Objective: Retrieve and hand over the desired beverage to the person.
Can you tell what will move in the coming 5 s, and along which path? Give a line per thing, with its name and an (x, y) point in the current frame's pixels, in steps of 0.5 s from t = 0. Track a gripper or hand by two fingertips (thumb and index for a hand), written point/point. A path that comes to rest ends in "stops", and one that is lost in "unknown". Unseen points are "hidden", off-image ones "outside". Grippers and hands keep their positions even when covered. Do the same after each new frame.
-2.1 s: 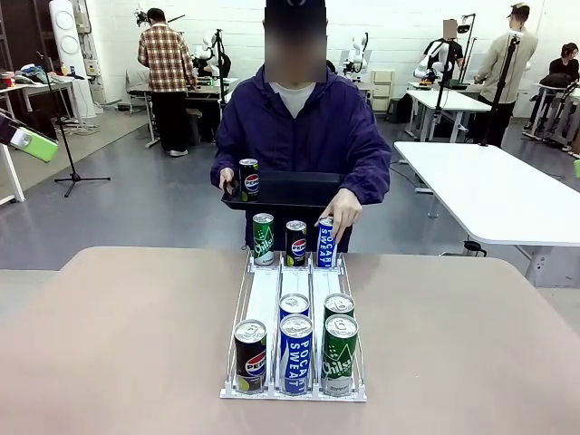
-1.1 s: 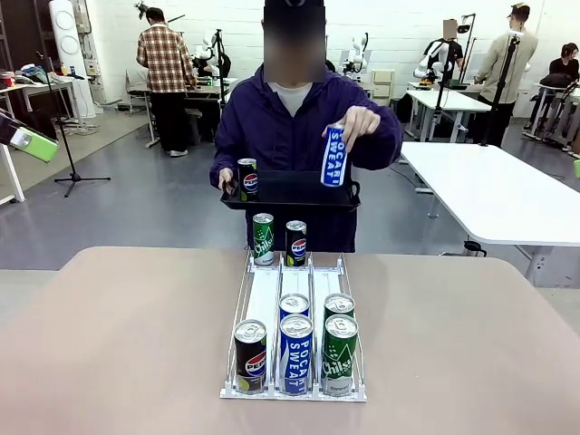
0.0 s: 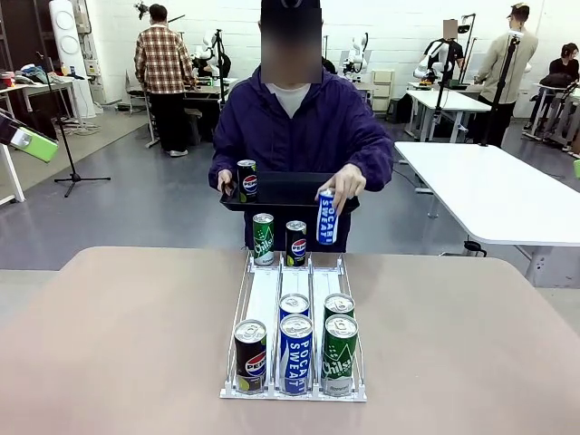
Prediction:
blue Pocari Sweat can: (327, 217) (327, 242) stops
hand on the right: (316, 197)/(334, 208) (317, 222)/(333, 234) (344, 199)/(361, 219) (351, 191)/(362, 210) (353, 187)/(357, 202) (357, 180)/(363, 198) stops
robot's left gripper: (53, 155)/(56, 151) (53, 155)/(56, 151) (53, 155)/(56, 151) (53, 155)/(56, 151) (141, 223)/(134, 208) (281, 243)/(238, 228) (305, 257)/(255, 245) (306, 255)/(257, 243) (314, 296)/(256, 286) (318, 307)/(262, 306) (326, 312)/(272, 310)

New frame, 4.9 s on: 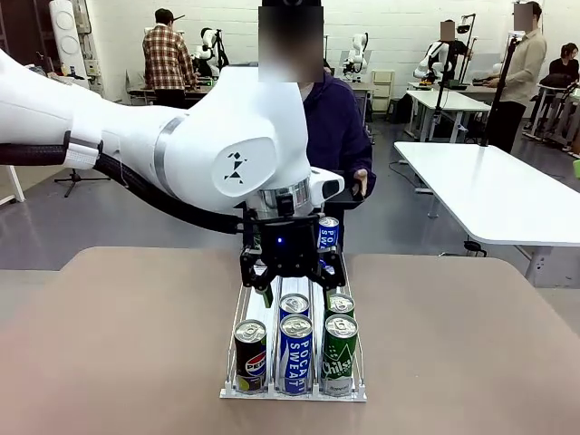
blue Pocari Sweat can: (295, 354) (295, 354) (295, 354) (295, 354) (295, 354) (295, 354) (295, 354) (295, 354) (294, 326) (284, 218) (281, 212)
blue Pocari Sweat can: (294, 331) (294, 331) (294, 331) (294, 331) (294, 331) (294, 331) (294, 331) (294, 331) (294, 342) (294, 354) (294, 354)
hand on the left: outside outside outside outside outside outside outside outside outside (232, 175)/(226, 189) (222, 182)/(215, 197)
robot's left gripper: (327, 306)/(274, 305) (317, 330)/(262, 328) (314, 331)/(260, 329) (318, 331)/(265, 328) (318, 330)/(265, 327) (318, 330)/(266, 327) (307, 335)/(288, 334) (314, 336)/(282, 333) (313, 308)/(279, 302) (303, 194)/(265, 193) (293, 171)/(256, 170)

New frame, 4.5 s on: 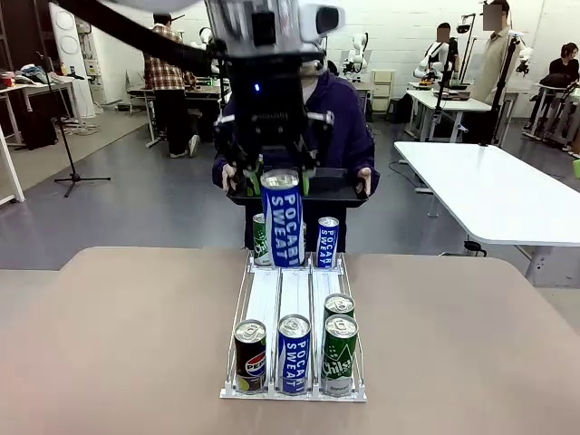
blue Pocari Sweat can: (284, 218) (281, 212) (278, 205) (275, 200) (275, 200) (275, 200) (297, 197) (312, 190) (328, 203) (331, 217) (333, 223)
black serving tray: (297, 188) (294, 198) (291, 208) (288, 220) (285, 225) (281, 227) (286, 228) (285, 229) (283, 228) (285, 232) (286, 236)
black Pepsi can: (254, 177) (245, 186) (237, 195) (228, 208) (221, 213) (218, 216) (222, 216) (222, 217) (218, 216) (221, 220) (224, 224)
hand on the left: (232, 175)/(226, 189) (222, 182)/(215, 197) (213, 188)/(204, 206) (203, 198)/(194, 217) (196, 205)/(187, 221) (193, 207)/(184, 223) (197, 207)/(187, 224) (197, 208)/(187, 224) (195, 207)/(185, 223) (197, 210)/(186, 226) (198, 212)/(188, 227)
hand on the right: (361, 176)/(368, 194) (362, 179)/(371, 196) (363, 182)/(374, 198) (364, 188)/(378, 203) (362, 198)/(377, 209) (361, 200)/(375, 212) (365, 201)/(380, 213) (366, 203)/(381, 215) (363, 204)/(378, 216) (364, 207)/(379, 217) (365, 210)/(379, 221)
robot's left gripper: (303, 194)/(265, 193) (293, 171)/(256, 170) (295, 172)/(258, 171) (295, 172)/(258, 171) (295, 172)/(258, 171) (295, 172)/(258, 171) (314, 172)/(279, 171) (330, 170)/(300, 168) (345, 183)/(316, 182) (349, 197)/(321, 196) (358, 191)/(312, 189)

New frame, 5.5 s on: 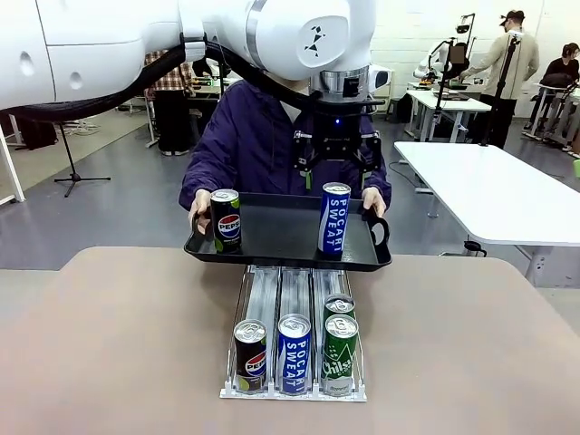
blue Pocari Sweat can: (333, 219) (341, 189) (392, 170) (443, 152) (475, 149) (483, 154) (495, 165) (509, 179) stops
black serving tray: (288, 232) (297, 204) (353, 189) (409, 173) (447, 172) (470, 177) (489, 188) (507, 199) stops
black Pepsi can: (227, 221) (238, 191) (316, 178) (393, 166) (459, 168) (499, 173) (524, 185) (546, 199) stops
hand on the left: (201, 209)/(191, 226) (213, 185)/(203, 201) (278, 177)/(280, 193) (344, 170)/(357, 185) (414, 179)/(421, 189) (468, 189)/(467, 197) (502, 203)/(500, 211) (531, 218)/(531, 227) stops
hand on the right: (366, 206)/(381, 217) (369, 184)/(384, 192) (386, 167)/(400, 174) (403, 151)/(416, 156) (419, 149)/(430, 154) (422, 158)/(434, 160) (436, 169)/(446, 169) (453, 180)/(461, 179) stops
robot's left gripper: (361, 189)/(313, 187) (341, 175)/(288, 171) (223, 176)/(175, 174) (203, 170)/(153, 171) (204, 171)/(155, 170) (204, 165)/(156, 168) (144, 142)/(116, 159) (75, 134)/(66, 156) (48, 128)/(49, 149) stops

